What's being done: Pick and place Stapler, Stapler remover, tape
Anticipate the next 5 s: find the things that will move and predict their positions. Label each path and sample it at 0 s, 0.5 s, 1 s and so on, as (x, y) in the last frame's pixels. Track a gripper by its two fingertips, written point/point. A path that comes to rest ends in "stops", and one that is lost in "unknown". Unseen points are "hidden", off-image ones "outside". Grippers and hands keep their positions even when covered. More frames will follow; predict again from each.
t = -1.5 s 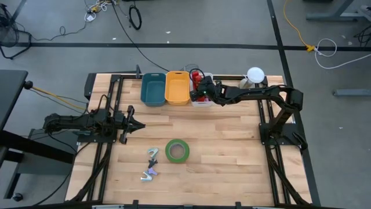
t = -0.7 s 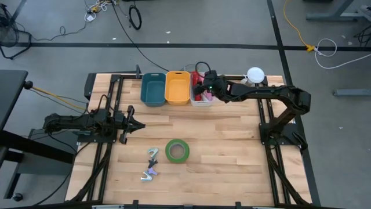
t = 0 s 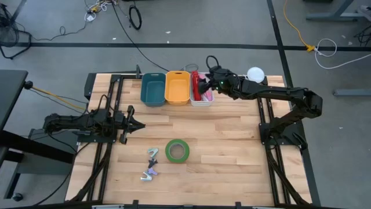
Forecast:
robot's right gripper: (198, 78)/(205, 75) (193, 87)/(200, 82) (193, 93)/(199, 87) (190, 110)/(194, 101) (187, 127)/(191, 117) (175, 136)/(179, 127) (179, 145)/(183, 136) (181, 148)/(186, 138) (181, 150)/(186, 140) (182, 149)/(186, 140) (183, 148)/(186, 142)

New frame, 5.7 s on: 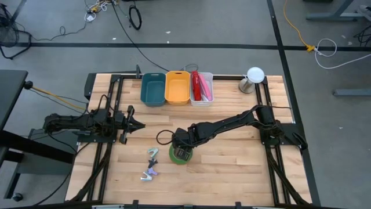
thick green tape roll: (181, 152) (176, 146) (174, 128) (175, 109) (177, 88) stops
robot's right gripper: (184, 146)/(185, 143) (180, 140)/(181, 137) (177, 120)/(179, 118) (178, 98)/(180, 96) (182, 80)/(184, 78) (181, 79)/(183, 76) (182, 81)/(184, 79) (181, 83)/(185, 78) (181, 85)/(186, 79) (178, 91)/(183, 84) (177, 114)/(180, 106)

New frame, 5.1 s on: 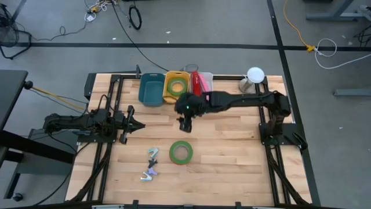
robot's right gripper: (177, 119)/(179, 110) (177, 135)/(177, 125) (180, 143)/(180, 133) (188, 148)/(189, 138) (191, 147)/(191, 137) (189, 146)/(189, 136) (186, 148)/(186, 138) (184, 148)/(186, 138) (181, 150)/(184, 138) (185, 151)/(188, 140) (185, 150)/(187, 140)

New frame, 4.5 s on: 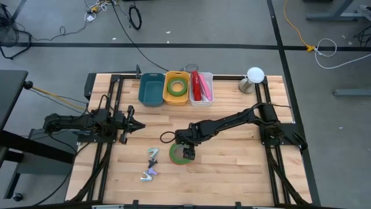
thin green tape roll: (181, 152) (182, 152) (183, 152) (183, 149) (180, 133) (176, 117) (177, 98) (179, 77) (180, 65) (178, 72) (178, 80)
robot's right gripper: (185, 151)/(188, 140) (185, 150)/(187, 140) (185, 147)/(187, 142) (186, 146)/(187, 142) (184, 141)/(185, 138) (178, 117)/(180, 114) (183, 89)/(184, 86) (184, 66)/(186, 63) (184, 58)/(186, 56) (179, 69)/(181, 66) (182, 76)/(184, 74)

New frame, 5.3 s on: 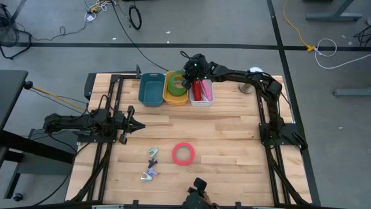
robot's right gripper: (182, 77)/(184, 74) (180, 80)/(184, 74) (177, 84)/(181, 76) (177, 96)/(180, 86) (181, 123)/(181, 112) (180, 141)/(179, 129) (180, 150)/(179, 138) (182, 147)/(181, 136) (183, 149)/(182, 138) (186, 150)/(184, 140) (186, 150)/(184, 140)

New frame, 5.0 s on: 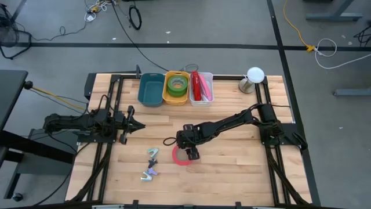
red tape roll: (183, 154) (184, 153) (187, 153) (187, 153) (182, 145) (177, 136) (174, 112) (175, 91) (176, 81) (176, 84) (176, 87)
robot's right gripper: (186, 150)/(184, 140) (186, 148)/(185, 142) (186, 147)/(185, 143) (186, 147)/(185, 143) (181, 136)/(181, 133) (178, 129)/(178, 125) (177, 104)/(178, 100) (179, 83)/(181, 80) (180, 74)/(182, 71) (180, 77)/(181, 74) (179, 80)/(180, 77)

